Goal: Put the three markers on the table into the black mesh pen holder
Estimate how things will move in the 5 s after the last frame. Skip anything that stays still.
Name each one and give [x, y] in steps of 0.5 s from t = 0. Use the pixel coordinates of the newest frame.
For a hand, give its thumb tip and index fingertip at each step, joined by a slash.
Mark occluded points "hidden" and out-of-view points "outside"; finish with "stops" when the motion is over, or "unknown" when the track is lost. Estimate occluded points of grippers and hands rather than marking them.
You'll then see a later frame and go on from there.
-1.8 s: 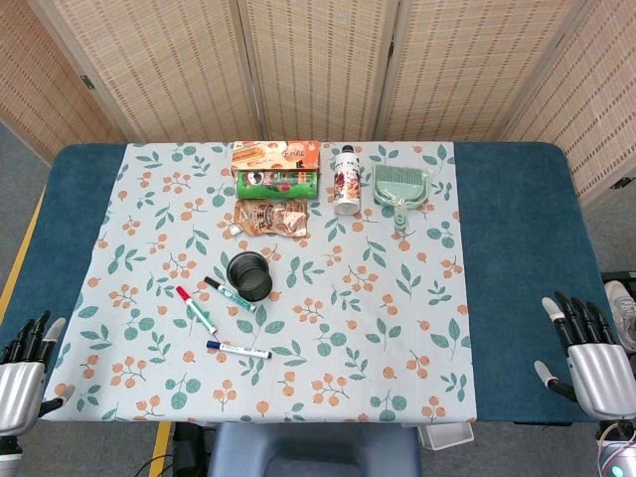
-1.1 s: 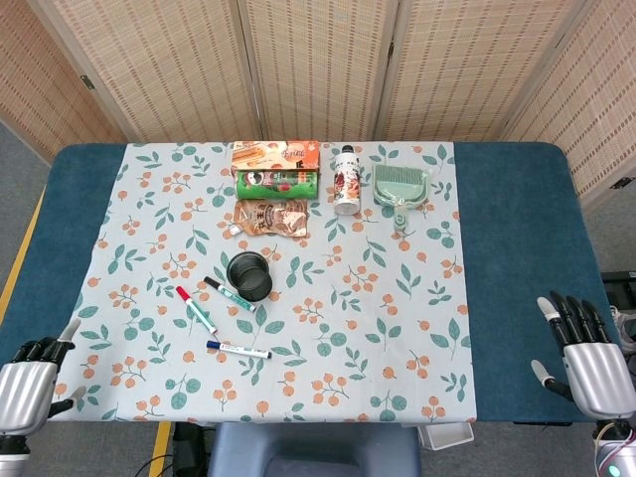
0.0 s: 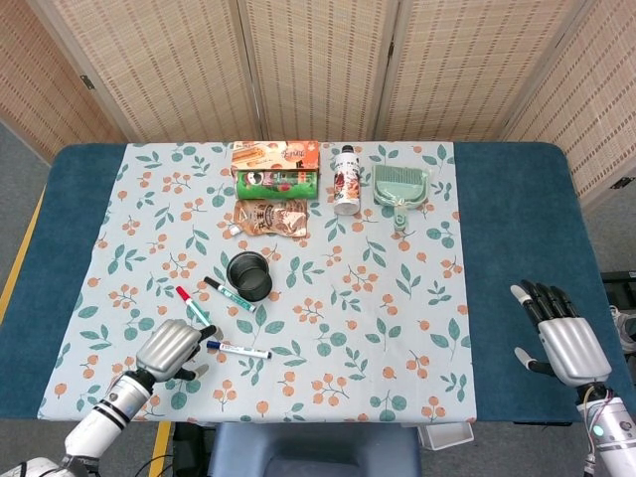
blue-capped white marker: [238, 350] [238, 350] [238, 350] [238, 350] [237, 351] [239, 346] [239, 305] [243, 260] [262, 251] [274, 261] [261, 261]
left robot hand: [207, 368]/[222, 336] [222, 363]/[235, 336] [233, 360]/[245, 337] [237, 357]/[245, 340] [236, 357]/[241, 343] [237, 351]/[239, 339] [237, 313]/[236, 299] [246, 270]/[241, 255] [266, 259]/[261, 246] [278, 268]/[273, 255] [267, 267]/[261, 255]
right robot hand: [516, 349]/[513, 287] [519, 348]/[517, 286] [522, 348]/[520, 285] [525, 346]/[523, 286] [526, 346]/[524, 287] [524, 346]/[522, 287] [521, 347]/[517, 289] [525, 345]/[522, 287] [528, 344]/[526, 285] [533, 345]/[533, 286] [532, 347]/[531, 288]

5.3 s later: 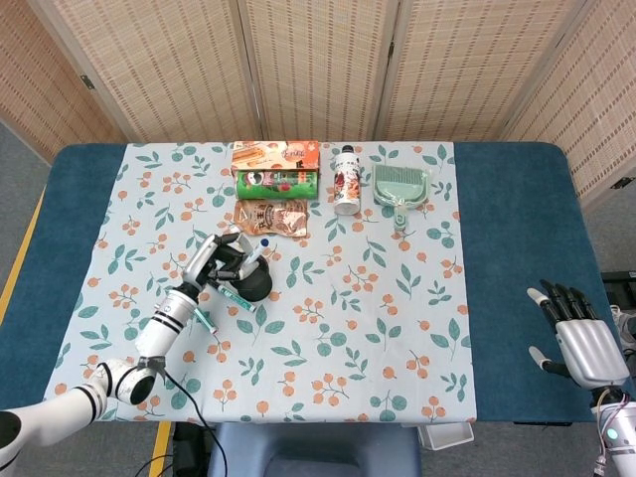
blue-capped white marker: [250, 259] [251, 265] [256, 266] [254, 279] stops
left robot hand: [256, 264]/[250, 252] [258, 270]/[252, 257] [262, 270]/[257, 243] [241, 289]/[232, 226] [169, 337]/[174, 281] [166, 366]/[189, 327] [188, 346]/[215, 315] [206, 332]/[229, 310] [212, 330]/[230, 313] [206, 331]/[220, 317] [203, 329]/[212, 319]
right robot hand: [531, 348]/[529, 289] [529, 349]/[527, 290] [532, 348]/[530, 290] [529, 350]/[527, 292] [525, 353]/[521, 295] [519, 353]/[512, 297] [518, 349]/[512, 294] [519, 346]/[513, 291] [518, 346]/[513, 291] [516, 347]/[510, 292] [515, 347]/[508, 292]

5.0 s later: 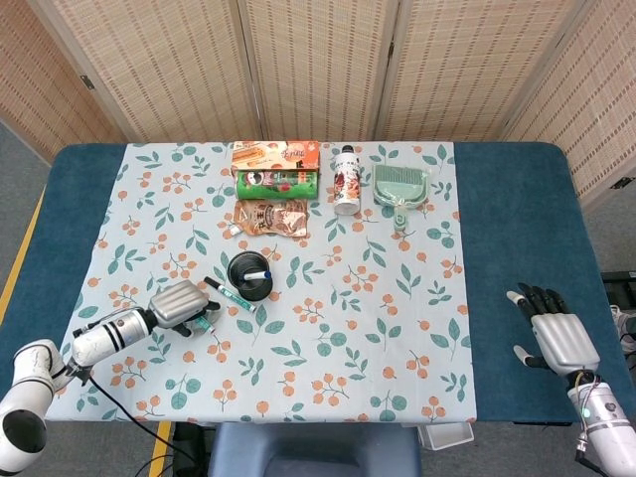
red-capped marker: [192, 312] [189, 311] [182, 287] [196, 256] [243, 252] [257, 253] [254, 260] [250, 273] [256, 276] stops
left robot hand: [203, 329]/[212, 319] [199, 325]/[206, 314] [194, 294]/[195, 280] [207, 256]/[203, 240] [249, 253]/[247, 235] [264, 253]/[261, 236] [261, 259]/[257, 243] [251, 272]/[243, 247] [225, 293]/[215, 230] [170, 352]/[178, 309] [173, 345]/[187, 311]
right robot hand: [515, 347]/[508, 292] [512, 348]/[504, 294] [511, 349]/[502, 295] [511, 350]/[502, 295] [514, 350]/[506, 294] [520, 351]/[514, 294] [518, 353]/[510, 297] [514, 358]/[504, 303] [512, 358]/[501, 304] [507, 362]/[495, 308] [507, 363]/[495, 307]

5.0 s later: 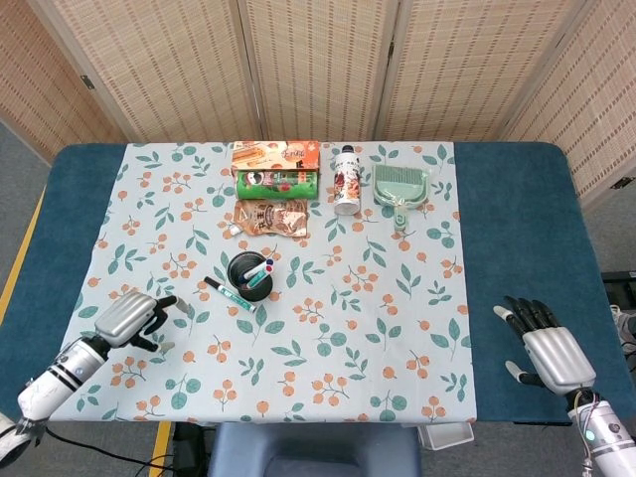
black-capped marker: [230, 294] [230, 294] [230, 294] [230, 294] [230, 294] [230, 294] [229, 295] [227, 297] [222, 301] [216, 293] [184, 248]
left robot hand: [173, 345]/[187, 311] [187, 323]/[201, 297] [209, 315]/[221, 293] [215, 312]/[231, 285] [223, 312]/[237, 285] [226, 308]/[237, 286] [227, 306]/[236, 289] [226, 306]/[234, 293] [224, 307]/[228, 295] [220, 300]/[222, 286] [196, 251]/[190, 237]

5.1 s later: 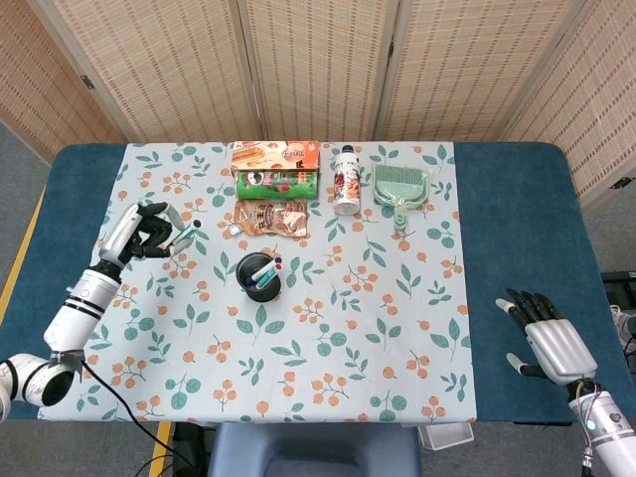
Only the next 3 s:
black-capped marker: [178, 240] [238, 259] [265, 261] [265, 264] stops
left robot hand: [191, 241]/[184, 228] [249, 261]/[244, 247] [272, 264]/[268, 251] [272, 268]/[268, 254] [261, 282]/[253, 222] [146, 299]/[133, 230] [66, 342]/[50, 278]
right robot hand: [508, 355]/[497, 300] [511, 354]/[501, 299] [516, 356]/[506, 301] [518, 358]/[508, 301] [516, 359]/[505, 303] [515, 356]/[506, 301] [524, 345]/[519, 290]

